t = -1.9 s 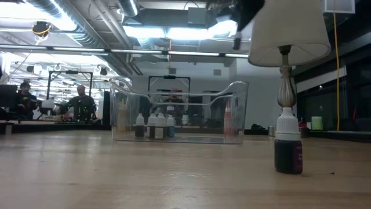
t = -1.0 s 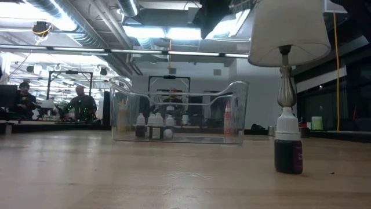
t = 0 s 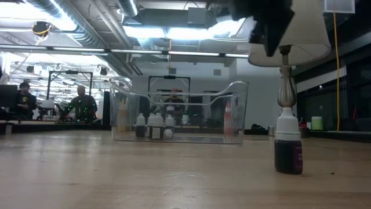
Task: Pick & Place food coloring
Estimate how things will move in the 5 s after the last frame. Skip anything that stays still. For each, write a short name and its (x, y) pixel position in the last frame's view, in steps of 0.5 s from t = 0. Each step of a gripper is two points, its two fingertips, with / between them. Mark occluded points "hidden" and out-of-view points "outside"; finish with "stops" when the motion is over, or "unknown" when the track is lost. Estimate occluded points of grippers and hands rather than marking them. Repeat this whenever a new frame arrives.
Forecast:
dark food coloring bottle: hidden hidden hidden hidden hidden (307, 136) (301, 81) (289, 26) (253, 30) (217, 34) (200, 67)
robot's right gripper: (271, 56)/(270, 57) (287, 74)/(281, 84) (292, 106)/(280, 118) (291, 139)/(278, 145) (284, 134)/(278, 138) (289, 134)/(285, 137) (319, 75)/(315, 81) (286, 18)/(283, 24) (269, 34)/(267, 38) (217, 33)/(215, 36) (195, 64)/(193, 67)

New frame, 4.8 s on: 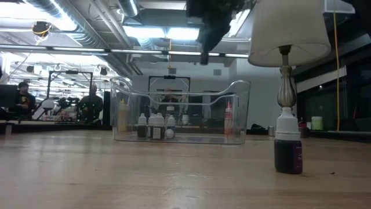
dark food coloring bottle: (205, 55) (194, 86) (188, 106) (183, 118) (180, 122) (179, 123) stops
robot's right gripper: (204, 53)/(203, 55) (191, 79)/(190, 81) (187, 108)/(186, 110) (180, 117)/(179, 118) (177, 123)/(177, 124) (178, 124)/(177, 125) (180, 125)/(178, 126) (177, 118)/(175, 119) (182, 101)/(183, 103) (170, 98)/(177, 102) (167, 96)/(175, 101)

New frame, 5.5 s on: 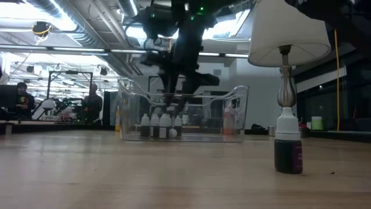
blue-labeled food coloring bottle: (168, 126) (168, 126) (165, 126) (159, 126) stops
robot's right gripper: (168, 107)/(179, 109) (174, 115)/(185, 116) (168, 122)/(180, 124) (167, 127)/(184, 129) (170, 133)/(187, 134) (177, 133)/(188, 134) (175, 133)/(185, 133) (175, 133)/(184, 133) (172, 133)/(180, 133) (175, 133)/(179, 133) (182, 134)/(185, 133)

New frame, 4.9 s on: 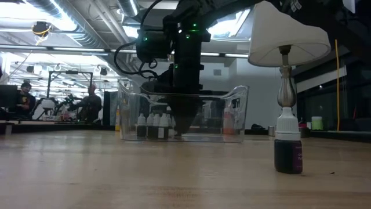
robot's right gripper: (181, 134)/(184, 133) (169, 119)/(174, 120) (166, 114)/(171, 115) (170, 115)/(177, 116) (172, 115)/(174, 115) (168, 117)/(169, 116) (176, 130)/(176, 127) (171, 133)/(171, 131) (169, 133)/(170, 131) (172, 135)/(176, 134) (169, 126)/(175, 127)

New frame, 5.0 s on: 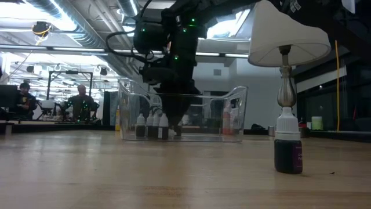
red-labeled food coloring bottle: (167, 133) (167, 133) (167, 133) (167, 133) (167, 133) (167, 133) (168, 133) (171, 134) (172, 134) (184, 123) (190, 94)
robot's right gripper: (168, 126)/(174, 126) (168, 124)/(176, 125) (168, 123)/(177, 124) (166, 123)/(176, 124) (166, 126)/(176, 127) (164, 126)/(177, 127) (166, 132)/(179, 133) (167, 136)/(179, 137) (172, 137)/(175, 137) (187, 128)/(189, 128) (189, 99)/(192, 99)

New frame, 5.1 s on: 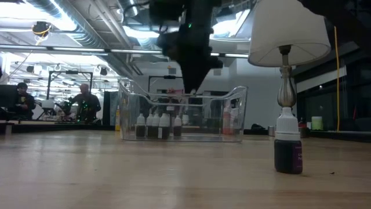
red-labeled food coloring bottle: (190, 90) (194, 46) (176, 20) (162, 3) (163, 4) (162, 5) hidden hidden hidden hidden hidden
robot's left gripper: outside outside outside (158, 3)/outside outside (161, 6)/outside (161, 4)/outside (161, 3)/outside outside outside outside
robot's right gripper: (189, 94)/(192, 95) (192, 51)/(194, 53) (171, 28)/(172, 31) (167, 9)/(167, 11) (168, 10)/(168, 12) (167, 10)/(168, 12) (167, 10)/(168, 12) (167, 8)/(168, 11) outside outside outside

